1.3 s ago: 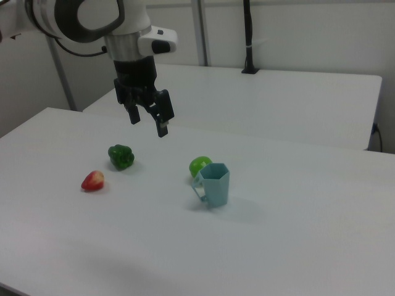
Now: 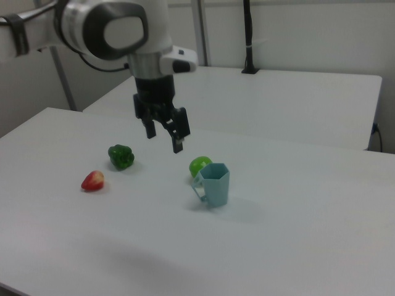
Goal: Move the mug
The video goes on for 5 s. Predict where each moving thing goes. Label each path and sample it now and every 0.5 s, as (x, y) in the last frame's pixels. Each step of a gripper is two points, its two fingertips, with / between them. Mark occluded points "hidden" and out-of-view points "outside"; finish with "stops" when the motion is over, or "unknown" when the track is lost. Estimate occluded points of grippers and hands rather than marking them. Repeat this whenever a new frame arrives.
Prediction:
light blue mug: (212, 184) (212, 184) (212, 184) (212, 184) (212, 184) (212, 184) (212, 184) (214, 182) (218, 179) (212, 170) (197, 162)
gripper: (179, 151)/(155, 139) (197, 170)/(180, 154) (204, 185)/(191, 168) (202, 192)/(191, 176) (199, 193)/(187, 177) (200, 194)/(191, 181) (199, 194)/(193, 185) (199, 193)/(195, 188) (200, 190)/(197, 185) (201, 175)/(198, 171) (176, 169)/(172, 165)

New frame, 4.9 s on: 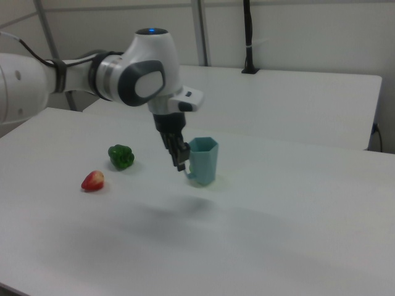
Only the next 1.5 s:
light blue mug: (201, 160) (171, 174) (140, 187) (126, 194)
gripper: (182, 170)/(178, 166) (127, 177)/(123, 174) (108, 198)/(104, 195) (111, 203)/(105, 199)

